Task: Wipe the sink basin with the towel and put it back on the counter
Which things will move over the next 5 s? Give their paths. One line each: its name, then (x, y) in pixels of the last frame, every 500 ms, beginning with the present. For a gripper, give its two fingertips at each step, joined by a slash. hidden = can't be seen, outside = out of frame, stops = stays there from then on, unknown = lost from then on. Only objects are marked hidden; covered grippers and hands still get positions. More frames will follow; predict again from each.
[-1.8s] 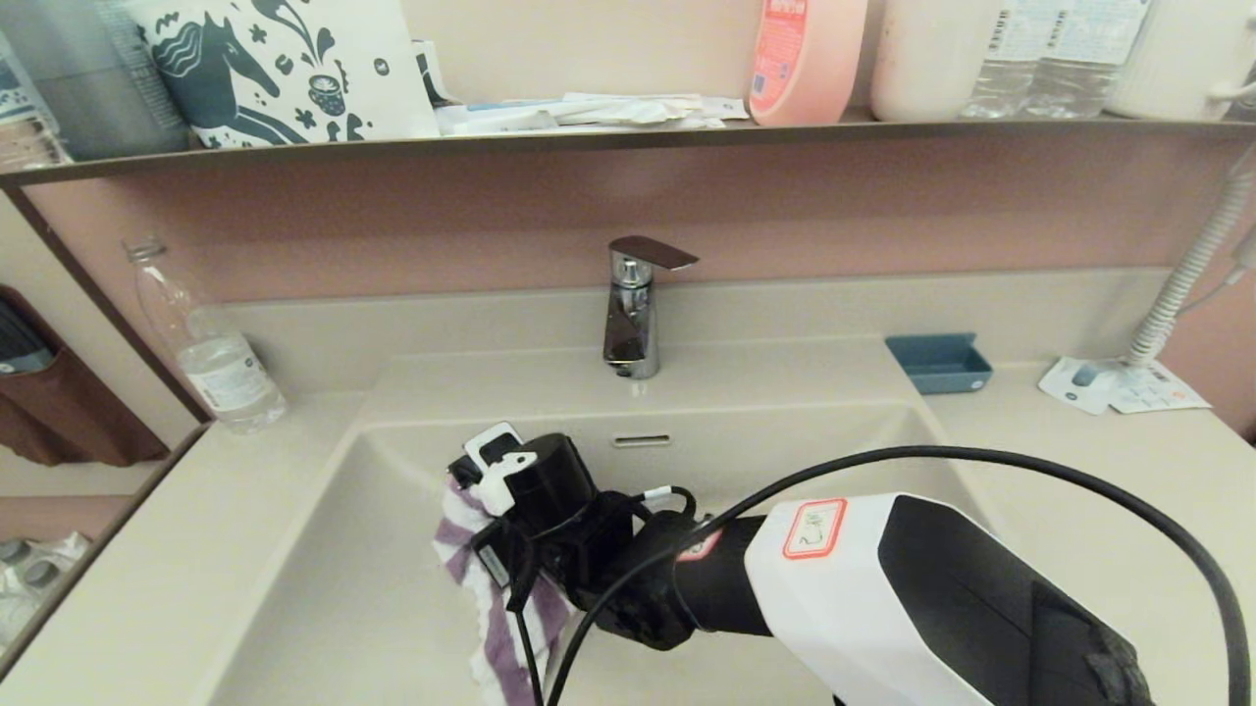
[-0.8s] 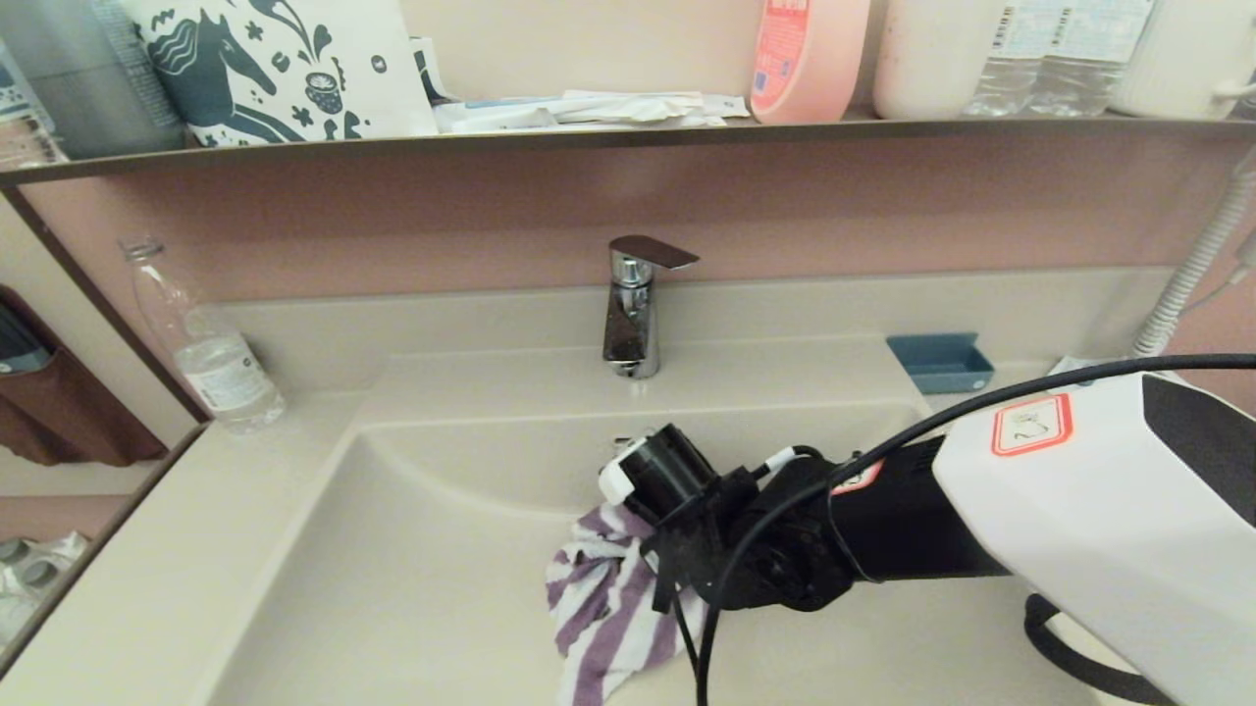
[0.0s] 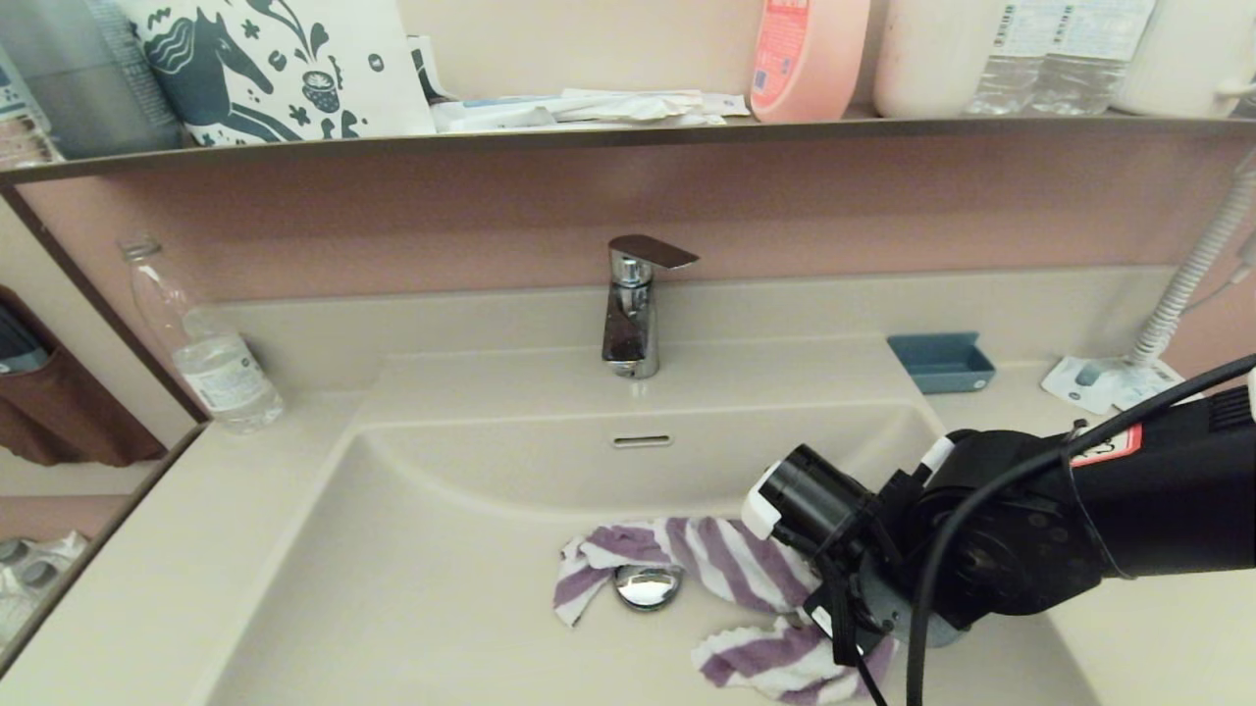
purple and white striped towel: (742, 598) (685, 617) (628, 635) (631, 635) (634, 634) (644, 631) (687, 613) (746, 564) (789, 519) (734, 502) (689, 485)
robot's right gripper: (848, 578)/(858, 568) (771, 664)/(782, 655) outside (477, 701)/(493, 697) (617, 652)/(629, 649) (737, 678)/(750, 674) (793, 639)/(806, 637) (878, 591)/(893, 589) (843, 414)/(857, 416) (716, 368)/(727, 371) (665, 373)/(676, 376)

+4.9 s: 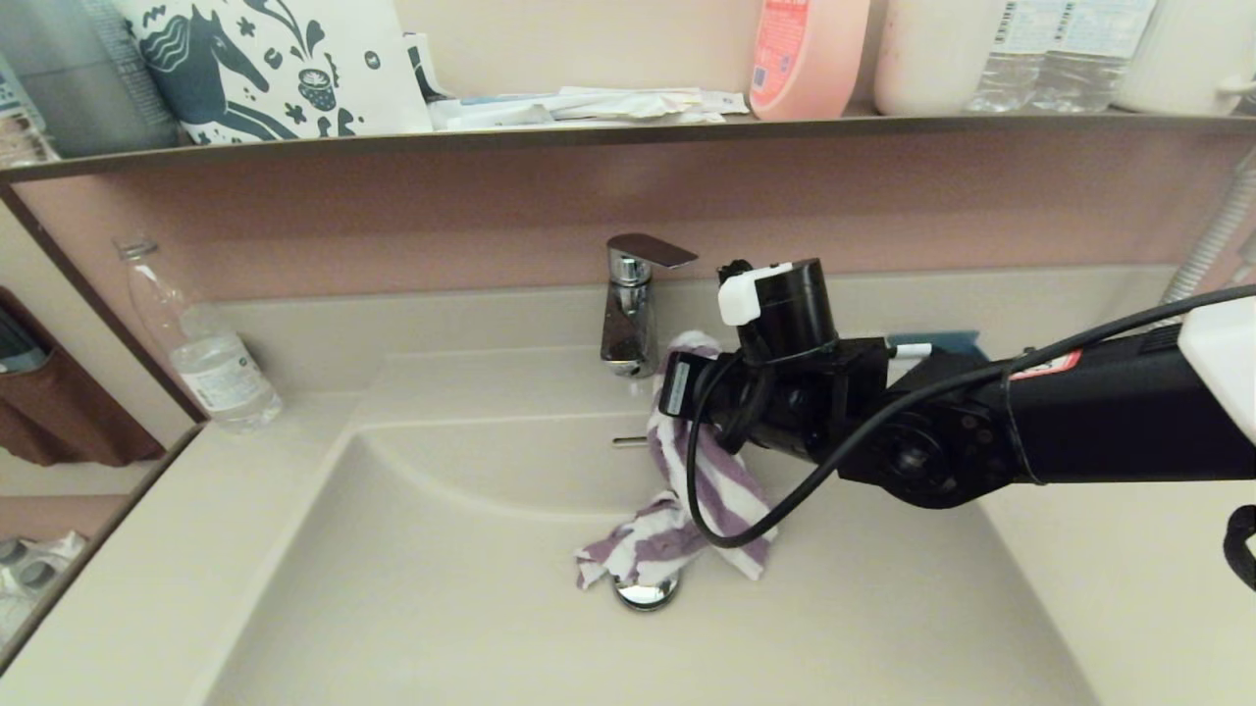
purple and white striped towel: (687, 486) (701, 478) (715, 469) (742, 461) (782, 459) (809, 459) (785, 462) (752, 464) (738, 460) (745, 453) (787, 448)
robot's right gripper: (669, 373)/(679, 376) (674, 362)/(683, 364) (727, 372)/(736, 373) (793, 371)/(802, 373) (853, 367)/(862, 369) (862, 364)/(871, 366) (777, 378)/(786, 379) (709, 379)/(719, 380) (701, 361)/(711, 361) (754, 340)/(763, 341) (823, 340)/(832, 341)

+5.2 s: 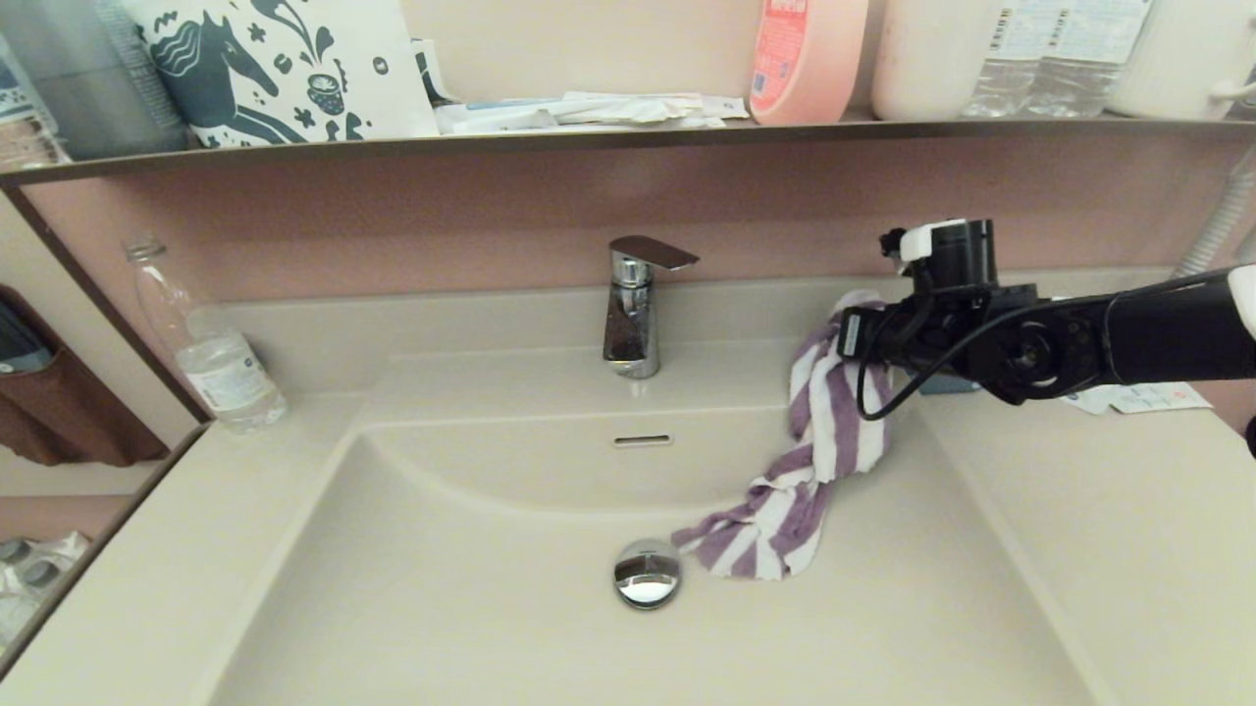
purple and white striped towel: (807, 447) (804, 447) (801, 447) (757, 453) (757, 453) (816, 459) (943, 451) (1068, 445) (1116, 478) (1202, 539) (1199, 560)
robot's right gripper: (852, 336)/(861, 337) (861, 335)/(871, 336) (771, 339)/(780, 340) (699, 340)/(708, 340) (740, 334)/(749, 334) (861, 343)/(871, 344) (982, 359)/(995, 360) (1247, 301)/outside outside outside outside

